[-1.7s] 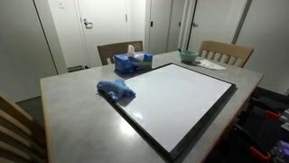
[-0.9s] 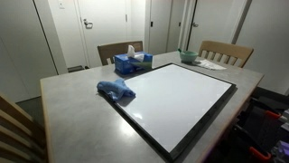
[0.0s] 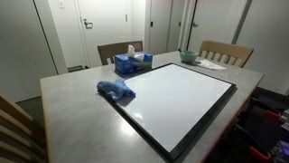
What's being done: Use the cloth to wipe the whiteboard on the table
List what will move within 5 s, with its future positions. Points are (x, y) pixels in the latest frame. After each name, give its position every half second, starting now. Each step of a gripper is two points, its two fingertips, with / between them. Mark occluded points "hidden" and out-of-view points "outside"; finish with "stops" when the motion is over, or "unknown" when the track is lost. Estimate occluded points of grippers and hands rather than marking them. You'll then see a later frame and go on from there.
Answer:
gripper: outside outside outside (178, 5)/(176, 6) (161, 10)/(160, 11) (162, 10)/(162, 11) (152, 21)/(151, 23) (140, 42)/(133, 46) (132, 50)/(123, 54) (128, 53)/(119, 57) (116, 66)/(104, 71)

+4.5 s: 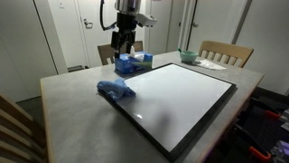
blue cloth: (116, 90) (116, 90) (116, 90) (116, 90) (116, 90) (116, 90) (116, 90) (116, 90) (116, 90) (111, 90) (108, 91)
gripper: (127, 53)/(118, 58) (115, 67)/(103, 71) (119, 73)/(103, 77) (126, 77)/(112, 83) (121, 81)/(107, 89) (121, 86)/(106, 95) (125, 85)/(110, 93) (125, 83)/(113, 90) (121, 88)/(116, 91) (115, 90)/(113, 91) (111, 92)/(110, 92)

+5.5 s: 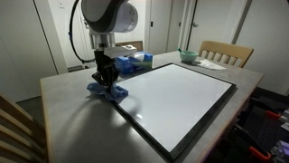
blue cloth: (108, 91) (108, 91) (113, 89) (118, 88) (123, 86) (129, 84) (135, 82) (140, 80) (145, 79) (152, 80) (156, 78)
black-framed whiteboard: (169, 98) (169, 98) (169, 98) (169, 98) (169, 98) (169, 98) (173, 97) (178, 95) (182, 94) (185, 94) (187, 92)
gripper: (111, 92)/(110, 93) (112, 92)/(110, 93) (115, 91)/(114, 92) (128, 88)/(127, 88) (135, 84)/(134, 84) (135, 85)/(135, 86) (139, 84)/(138, 85) (145, 83)/(144, 84) (150, 82)/(149, 82) (155, 82)/(154, 82) (160, 81)/(159, 81)

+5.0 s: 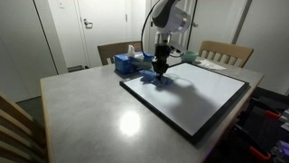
blue cloth: (156, 78) (160, 77) (165, 75) (174, 73) (177, 72) (179, 71) (185, 69) (191, 67) (195, 67) (199, 67) (204, 68)
gripper: (160, 81)/(159, 81) (163, 80)/(163, 80) (168, 78)/(167, 78) (177, 75)/(176, 75) (180, 74)/(179, 75) (182, 74)/(181, 74) (189, 71)/(189, 71) (194, 69)/(194, 69) (196, 67)/(196, 68) (201, 68)/(201, 68) (206, 70)/(205, 70)

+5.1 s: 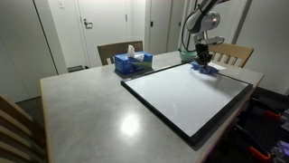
blue cloth: (205, 68) (208, 70) (208, 72) (207, 74) (204, 76) (200, 77) (197, 78) (196, 79) (192, 80) (184, 83) (174, 86)
gripper: (207, 70)/(206, 70) (210, 72)/(209, 72) (212, 74)/(211, 74) (209, 76)/(208, 76) (205, 77)/(204, 77) (201, 78)/(200, 79) (199, 80)/(198, 80) (199, 80)/(198, 80) (194, 81)/(193, 81) (186, 84)/(185, 85) (178, 86)/(176, 87)

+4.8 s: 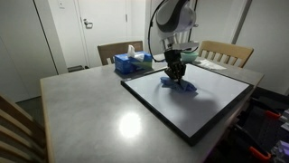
blue cloth: (178, 85) (168, 87) (159, 89) (151, 93) (150, 96) (151, 96) (153, 99) (155, 103) (158, 105) (161, 106) (167, 109)
gripper: (181, 86)/(180, 86) (171, 88)/(170, 88) (160, 89)/(159, 90) (153, 94)/(152, 95) (152, 98)/(151, 98) (154, 97)/(152, 98) (153, 97)/(152, 98) (156, 103)/(155, 104) (164, 107)/(162, 108) (164, 108)/(162, 109) (168, 110)/(166, 111)

